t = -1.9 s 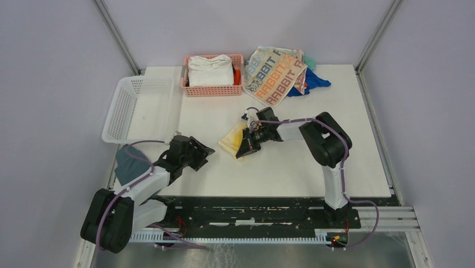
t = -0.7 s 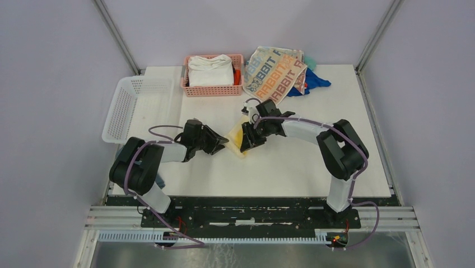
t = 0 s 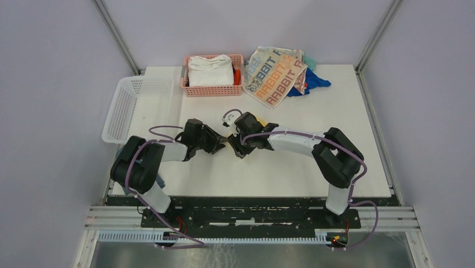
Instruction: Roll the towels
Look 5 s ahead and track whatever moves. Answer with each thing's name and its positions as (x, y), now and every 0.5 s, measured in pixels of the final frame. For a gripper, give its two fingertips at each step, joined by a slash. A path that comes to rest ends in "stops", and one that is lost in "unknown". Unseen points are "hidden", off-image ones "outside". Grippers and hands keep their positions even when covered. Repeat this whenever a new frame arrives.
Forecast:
robot's left gripper: (224, 145)/(227, 140) (224, 145)/(227, 140) (222, 148)/(227, 141) (225, 144)/(228, 140) (226, 143)/(228, 139) (226, 143)/(229, 139) (226, 143)/(229, 139) (226, 143)/(229, 139) (226, 143)/(228, 139) (221, 146)/(225, 139) (208, 155)/(215, 146)
robot's right gripper: (236, 154)/(243, 148) (238, 154)/(239, 153) (239, 152)/(239, 152) (241, 152)/(241, 152) (234, 151)/(237, 148) (241, 154)/(244, 149) (240, 153)/(244, 148) (241, 152)/(245, 146) (241, 153)/(245, 146) (241, 151)/(241, 151) (234, 157)/(234, 157)

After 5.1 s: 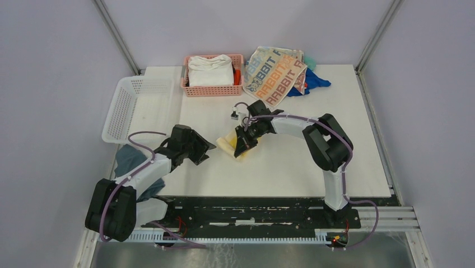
robot's left gripper: (208, 156)/(215, 146) (213, 151)/(220, 141) (220, 151)/(228, 143) (224, 145)/(224, 144) (221, 146)/(221, 146) (220, 147)/(221, 147) (219, 147)/(221, 146) (208, 144)/(214, 138) (212, 153)/(217, 146) (218, 154)/(223, 148) (220, 151)/(225, 145)
robot's right gripper: (235, 155)/(235, 155) (239, 158)/(239, 158) (238, 157)/(238, 157) (240, 155)/(240, 155) (231, 156)/(237, 150) (231, 166)/(235, 157) (234, 160)/(234, 160) (230, 162)/(230, 162) (235, 160)/(235, 160) (237, 159)/(237, 159) (240, 156)/(246, 154)

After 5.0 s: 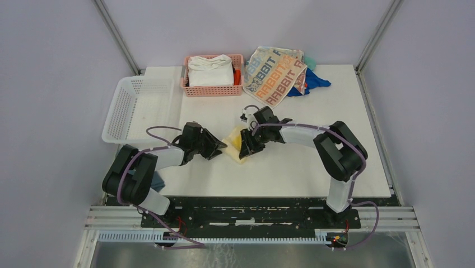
robot's left gripper: (220, 151)/(225, 145) (221, 150)/(226, 144) (221, 150)/(226, 144) (221, 150)/(227, 144) (221, 150)/(226, 144) (219, 152)/(225, 145) (208, 155)/(215, 147) (213, 160)/(220, 152) (220, 156)/(226, 148) stops
robot's right gripper: (240, 157)/(244, 155) (234, 160)/(241, 150) (236, 162)/(241, 153) (235, 158)/(241, 148) (235, 162)/(239, 154) (236, 157)/(236, 157) (230, 161)/(230, 161) (234, 162)/(234, 162) (236, 160)/(239, 160) (236, 161)/(245, 152) (233, 162)/(241, 150)

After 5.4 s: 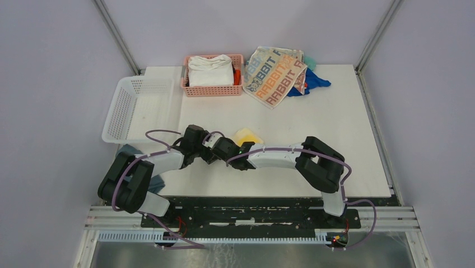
yellow towel: (242, 145) (237, 151) (238, 154) (239, 154) (236, 154) (233, 156) (230, 157) (227, 156) stops
robot's left gripper: (221, 156)/(227, 147) (214, 157)/(221, 148) (218, 160)/(224, 152) (225, 152)/(230, 147) (222, 152)/(223, 151) (216, 155)/(217, 154) (215, 157)/(215, 155) (214, 158)/(215, 157) (205, 162)/(211, 149) (205, 162)/(211, 150) (211, 159)/(217, 147)
robot's right gripper: (238, 158)/(239, 156) (233, 160)/(233, 160) (231, 163)/(231, 163) (234, 163)/(234, 163) (234, 160)/(237, 157) (230, 168)/(237, 156) (227, 175)/(233, 163) (229, 169)/(230, 165) (230, 166)/(231, 165) stops

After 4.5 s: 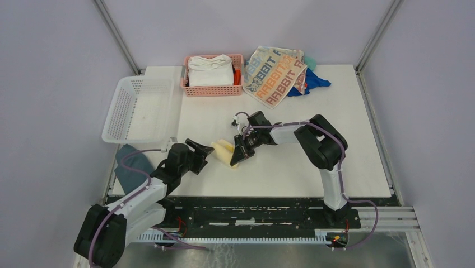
yellow towel: (226, 153) (227, 154) (226, 153) (222, 154) (220, 152) (222, 153) (215, 143) (206, 129) (196, 114) (163, 112) (152, 118)
robot's left gripper: (206, 160)/(212, 148) (213, 157)/(218, 147) (213, 156)/(217, 150) (213, 156)/(217, 148) (213, 152)/(221, 143) (209, 153)/(218, 142) (218, 156)/(225, 146) (221, 152)/(223, 149) (202, 119)/(203, 115) (156, 106)/(157, 102) (152, 126)/(152, 122)
robot's right gripper: (232, 164)/(232, 164) (232, 164)/(232, 164) (236, 159)/(243, 155) (228, 166)/(234, 154) (232, 160)/(233, 157) (228, 159)/(229, 158) (224, 160)/(225, 160) (224, 159)/(228, 158) (242, 154)/(254, 146) (251, 153)/(267, 144) (253, 153)/(269, 143)

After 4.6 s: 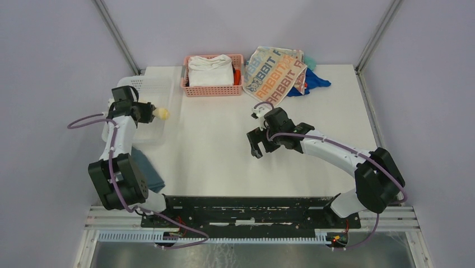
yellow towel: (153, 112) (151, 120) (150, 128) (148, 135) (148, 135) (148, 135) (147, 135) (148, 135) hidden hidden hidden
robot's left gripper: (155, 113)/(155, 109) (152, 132)/(152, 128) (151, 139)/(152, 135) (152, 141)/(154, 134) (151, 141)/(154, 132) (147, 138)/(151, 125) (142, 125)/(147, 111) (157, 105)/(178, 97) (158, 117)/(179, 111) stops
robot's right gripper: (252, 153)/(268, 143) (253, 152)/(269, 143) (254, 152)/(269, 142) (254, 151)/(270, 142) (255, 151)/(270, 141) (255, 150)/(271, 140) (259, 146)/(276, 136) (272, 118)/(293, 113) (271, 102)/(288, 102) (268, 101)/(282, 102) (282, 107)/(282, 107)

